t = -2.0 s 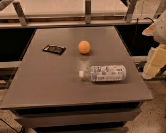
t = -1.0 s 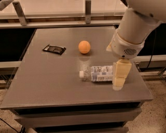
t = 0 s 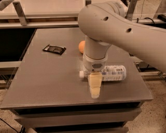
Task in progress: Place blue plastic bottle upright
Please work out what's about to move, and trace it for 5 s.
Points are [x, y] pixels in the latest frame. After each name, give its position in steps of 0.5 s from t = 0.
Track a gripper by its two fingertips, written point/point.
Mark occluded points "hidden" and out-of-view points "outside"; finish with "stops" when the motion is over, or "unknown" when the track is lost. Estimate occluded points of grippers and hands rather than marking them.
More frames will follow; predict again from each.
clear plastic bottle with blue and white label: [104, 74] [104, 74] [104, 74] [104, 70] [103, 65] [103, 63] [103, 60] [102, 52] [101, 50] [98, 49] [93, 47]
robot gripper with yellow fingers: [95, 97]/[88, 59] [96, 93]/[91, 62] [96, 88]/[93, 65] [97, 81]/[94, 66] [96, 75]/[93, 61] [93, 69]/[93, 55] [91, 63]/[92, 50] [89, 54]/[92, 40] [89, 51]/[92, 37] [87, 50]/[90, 36] [83, 48]/[87, 34]

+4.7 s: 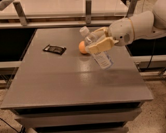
clear plastic bottle with blue and white label: [98, 49] [91, 46] [85, 44] [79, 43] [74, 44] [69, 44] [65, 47] [61, 52] [56, 55] [53, 57] [53, 58]
robot gripper with yellow fingers: [87, 50]/[90, 36] [82, 47]/[85, 33] [76, 44]/[80, 30] [71, 42]/[75, 29] [66, 44]/[71, 30] [60, 45]/[66, 31] [56, 48]/[61, 35] [52, 52]/[57, 39] [47, 55]/[52, 42] [45, 58]/[50, 43] [46, 62]/[49, 43]

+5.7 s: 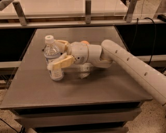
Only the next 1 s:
robot gripper with yellow fingers: [49, 67]/[49, 42] [57, 69]/[55, 36] [65, 66]/[62, 33]

